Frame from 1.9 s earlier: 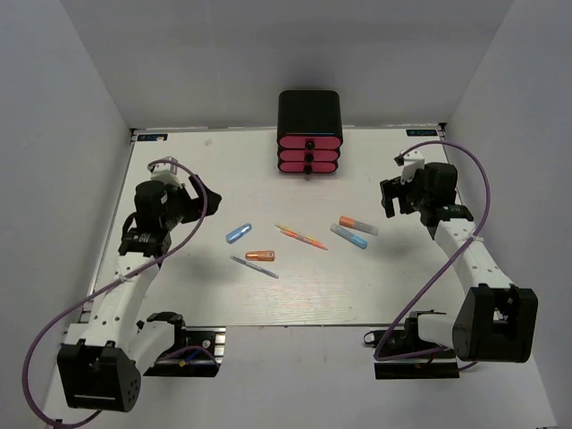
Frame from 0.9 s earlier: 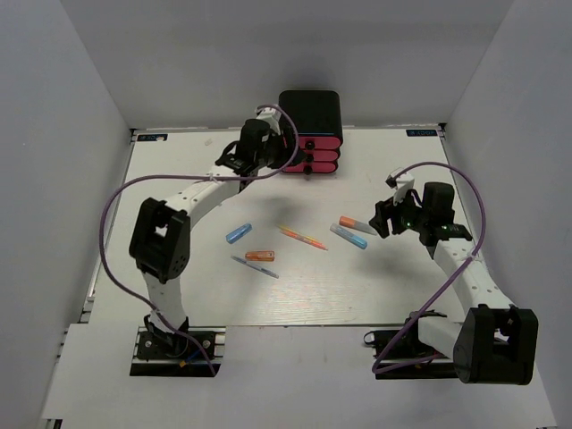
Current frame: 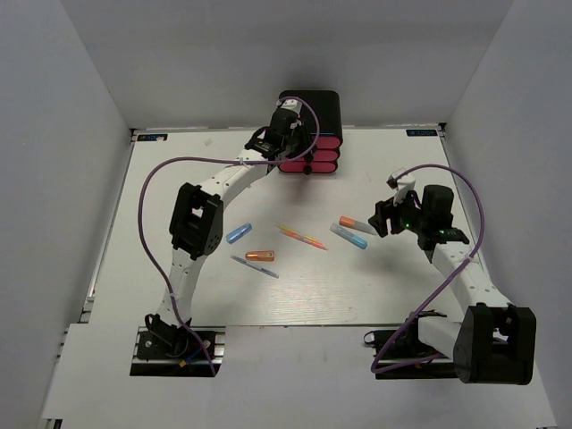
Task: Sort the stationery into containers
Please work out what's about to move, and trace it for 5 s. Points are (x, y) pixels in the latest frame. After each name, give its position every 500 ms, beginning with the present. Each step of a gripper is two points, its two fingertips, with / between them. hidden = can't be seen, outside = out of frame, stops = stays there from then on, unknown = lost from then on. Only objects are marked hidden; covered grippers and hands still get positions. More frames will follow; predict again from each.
pink drawer with black knob: (309, 142) (308, 148) (308, 155) (308, 156) (308, 156) (308, 157) (308, 159) (308, 160) (311, 157) (314, 154) (314, 149)
orange-capped highlighter: (358, 225) (358, 225) (358, 225) (358, 225) (358, 225) (358, 216) (334, 187) (305, 154) hidden hidden hidden
robot's left gripper: (306, 149)/(314, 148) (305, 163)/(313, 162) (297, 178)/(314, 176) (284, 190)/(305, 188) (276, 199)/(297, 198) (251, 218)/(274, 215) (249, 220)/(271, 217) (275, 198)/(297, 195) (283, 190)/(304, 186) (286, 176)/(307, 172) (285, 169)/(306, 163)
robot's right gripper: (369, 219)/(387, 209) (366, 229)/(381, 217) (363, 237)/(373, 222) (364, 233)/(371, 216) (362, 230)/(367, 218) (362, 224)/(364, 217) (345, 169)/(347, 161) (312, 150)/(318, 133) (346, 165)/(346, 165) (352, 246)/(361, 227) (351, 248)/(359, 231)

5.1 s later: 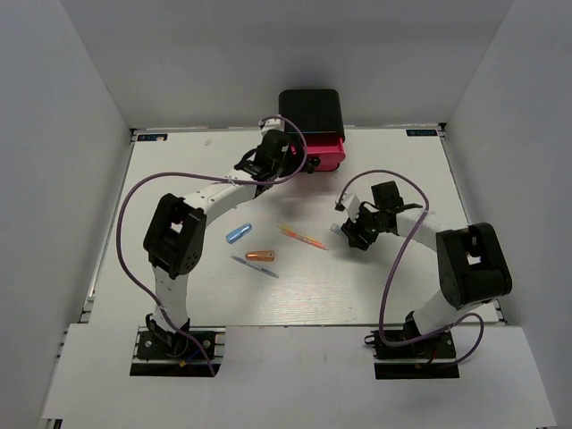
blue-capped highlighter: (349, 236) (351, 211) (339, 147) (323, 136) (313, 139) hidden hidden hidden hidden hidden hidden
robot's left gripper: (285, 165)/(306, 159) (282, 176)/(302, 170) (275, 183)/(296, 177) (274, 186)/(294, 179) (282, 174)/(302, 168) (295, 167)/(305, 163) (298, 153)/(308, 146) (295, 168)/(301, 164) (295, 171)/(312, 164) (303, 165)/(319, 158) (309, 158)/(319, 154)
robot's right gripper: (351, 244)/(357, 231) (355, 216)/(358, 210) (339, 149)/(343, 142) (324, 139)/(326, 132) (317, 147)/(324, 130) (346, 138)/(348, 135) (360, 169)/(362, 167) (356, 185)/(376, 163) (361, 189)/(364, 186) stops

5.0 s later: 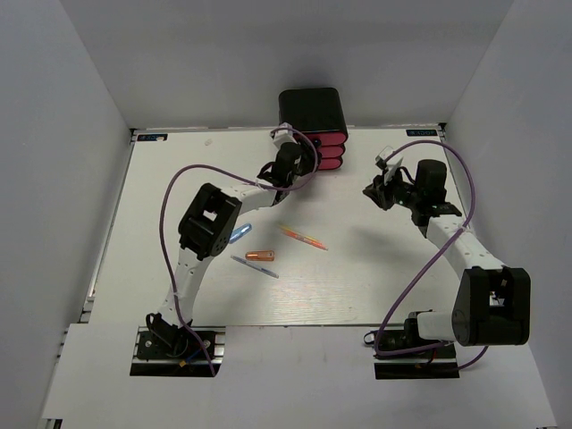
pink drawer with black knob: (315, 154) (308, 160) stops
short blue translucent case: (239, 233) (239, 233) (239, 233) (239, 233) (239, 233) hidden (239, 233) (239, 234) (245, 228) (272, 178) (296, 146)
robot's left gripper: (311, 158)/(318, 154) (306, 171)/(313, 168) (299, 184)/(309, 180) (287, 194)/(303, 190) (244, 218)/(261, 213) (229, 233)/(248, 231) (230, 220)/(250, 225) (237, 229)/(249, 233) (242, 230)/(247, 232) (278, 166)/(283, 168) (296, 146)/(300, 149)
robot's right gripper: (364, 190)/(367, 188) (357, 200)/(371, 185) (350, 224)/(355, 208) (337, 237)/(337, 227) (311, 238)/(311, 234) (293, 234)/(294, 226) (304, 245)/(304, 237) (312, 246)/(312, 237) (317, 246)/(318, 237) (328, 245)/(329, 239) (334, 246)/(336, 239)

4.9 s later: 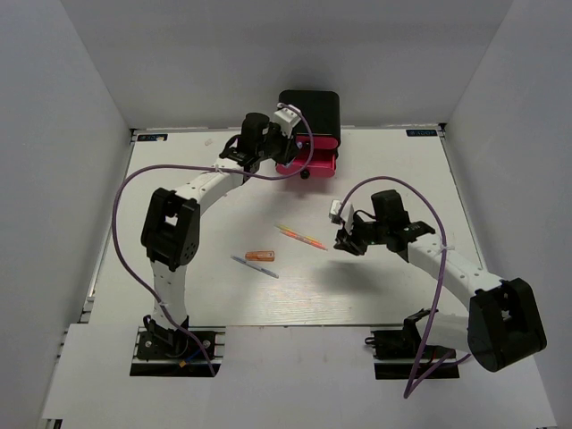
short blue translucent case: (296, 147) (297, 144) (296, 152) (294, 161) (295, 160) (295, 160) (295, 160) (295, 160) hidden hidden hidden
short orange translucent case: (260, 256) (260, 256) (260, 256) (260, 256) (260, 256) (260, 256) (269, 239) (281, 216) hidden hidden hidden
thin blue pen: (255, 266) (255, 266) (255, 266) (255, 266) (255, 266) (254, 266) (251, 271) (248, 280) (245, 287) stops
robot's left gripper: (295, 147)/(299, 150) (298, 139)/(302, 142) (293, 144)/(302, 151) (284, 162)/(284, 162) (263, 216)/(275, 230) (264, 249)/(273, 263) (264, 251)/(272, 265) (279, 227)/(283, 233) (315, 147)/(321, 153) (314, 144)/(321, 153) (308, 130)/(320, 142)
robot's right gripper: (334, 246)/(336, 239) (337, 247)/(339, 241) (337, 248)/(339, 240) (337, 248)/(339, 240) (335, 254)/(337, 241) (335, 253)/(337, 240) (335, 254)/(337, 240) (335, 254)/(338, 240) (336, 254)/(339, 241) (337, 259)/(340, 245) (337, 263)/(341, 241)

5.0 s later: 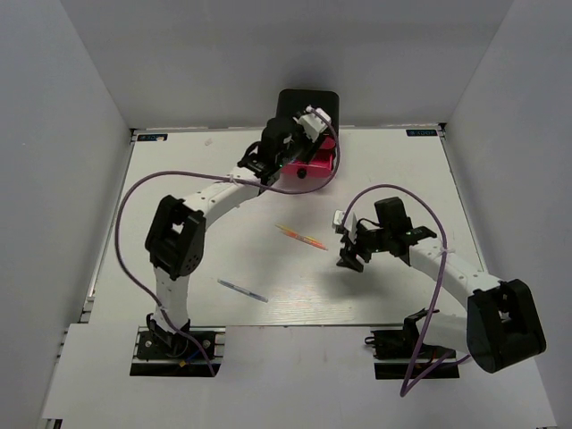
robot's left gripper: (308, 130)/(320, 142) (273, 179)/(273, 179) (248, 204)/(256, 205) (237, 216)/(256, 215) (237, 217)/(258, 214) (244, 216)/(266, 211) (282, 192)/(283, 191) (286, 179)/(296, 173) (293, 174)/(302, 168) (297, 171)/(305, 165) (301, 169)/(306, 165)
robot's right gripper: (337, 263)/(341, 241) (324, 213)/(325, 211) (310, 186)/(312, 184) (314, 169)/(317, 166) (318, 167)/(321, 164) (319, 160)/(323, 157) (329, 185)/(339, 176) (349, 191)/(355, 187) (353, 191)/(359, 188) stops

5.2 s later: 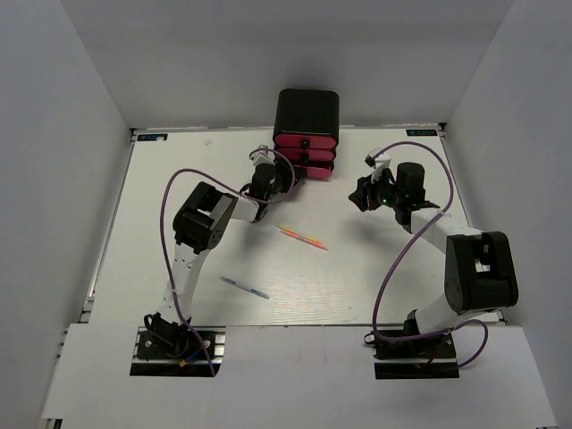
thin yellow pen: (299, 234) (299, 234) (299, 234) (299, 234) (299, 233) (301, 228) (302, 222) (303, 218) (302, 204) (299, 171) (303, 169)
robot's left gripper: (300, 175)/(305, 171) (297, 190)/(308, 181) (278, 205)/(292, 198) (237, 218)/(257, 211) (216, 255)/(237, 243) (211, 269)/(232, 255) (211, 271)/(232, 256) (211, 272)/(231, 257) (212, 274)/(233, 259) (213, 282)/(236, 266) (221, 281)/(242, 264)
robot's right gripper: (350, 196)/(360, 190) (344, 206)/(357, 195) (333, 229)/(336, 221) (317, 241)/(320, 230) (312, 242)/(314, 230) (309, 239)/(312, 226) (299, 220)/(303, 208) (301, 220)/(303, 213) (300, 210)/(301, 209) (300, 164)/(301, 162) (303, 171)/(304, 166)

